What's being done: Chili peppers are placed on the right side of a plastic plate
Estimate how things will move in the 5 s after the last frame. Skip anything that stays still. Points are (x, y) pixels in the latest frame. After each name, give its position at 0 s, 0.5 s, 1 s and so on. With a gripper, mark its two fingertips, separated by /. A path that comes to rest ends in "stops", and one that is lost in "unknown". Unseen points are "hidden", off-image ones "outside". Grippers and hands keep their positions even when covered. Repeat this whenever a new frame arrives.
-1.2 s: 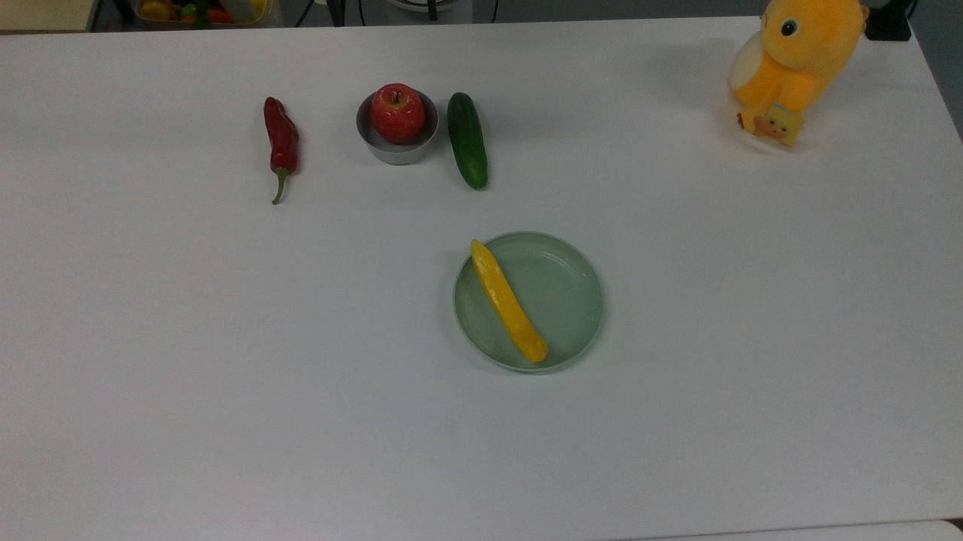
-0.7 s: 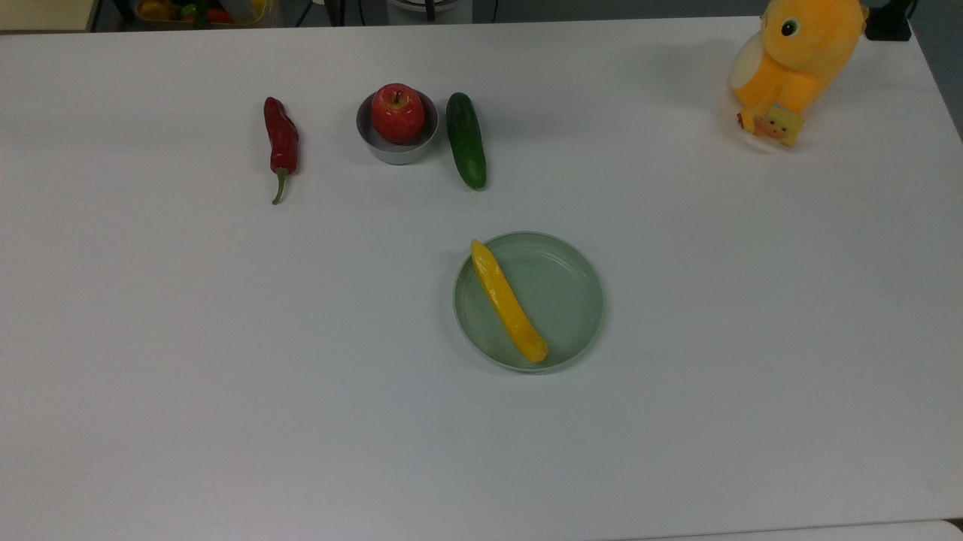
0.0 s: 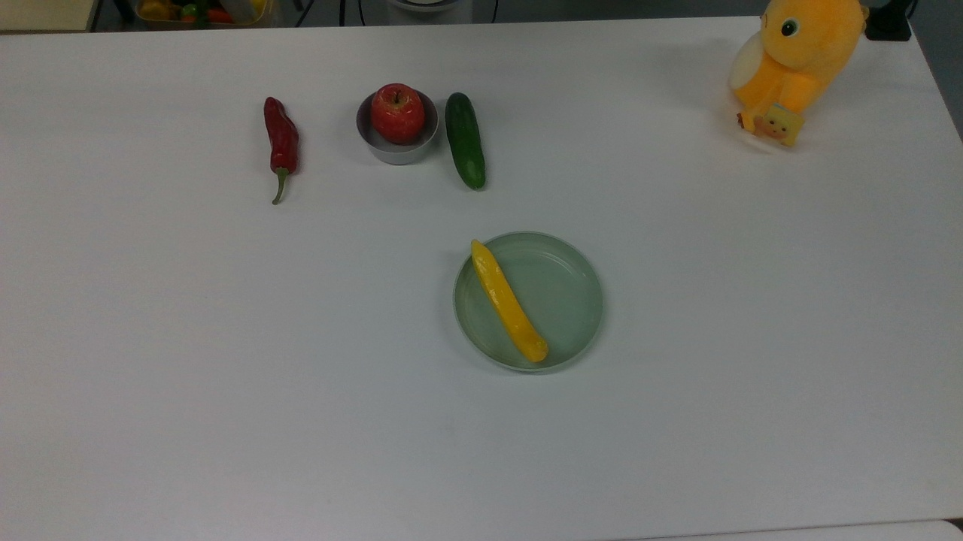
red chili pepper: (281, 144) (281, 144) (281, 144) (281, 144) (281, 144) (275, 146) (278, 158) (327, 214) (394, 285) (425, 312) (433, 326)
black two-finger gripper: outside outside (231, 82)/(308, 62) (238, 134)/(308, 115) (252, 157)/(312, 141) (255, 161)/(299, 150) (265, 173)/(298, 166) (317, 230)/(354, 226) (383, 302)/(419, 299) (409, 326)/(449, 322) (394, 321)/(466, 315)

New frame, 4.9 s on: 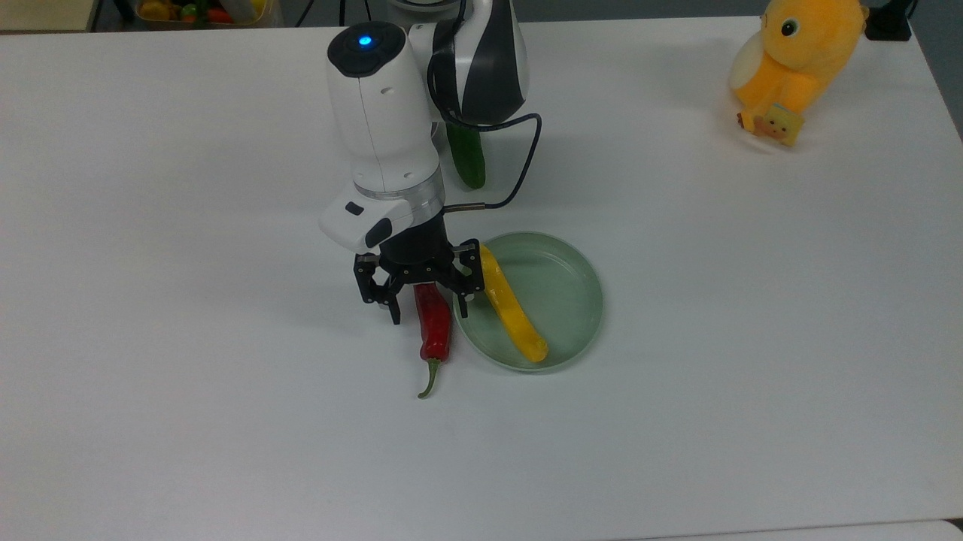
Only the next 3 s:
black two-finger gripper: (397, 323)/(465, 317) (377, 265)/(461, 255) (360, 170)/(448, 158) outside outside outside (345, 26)/(441, 21)

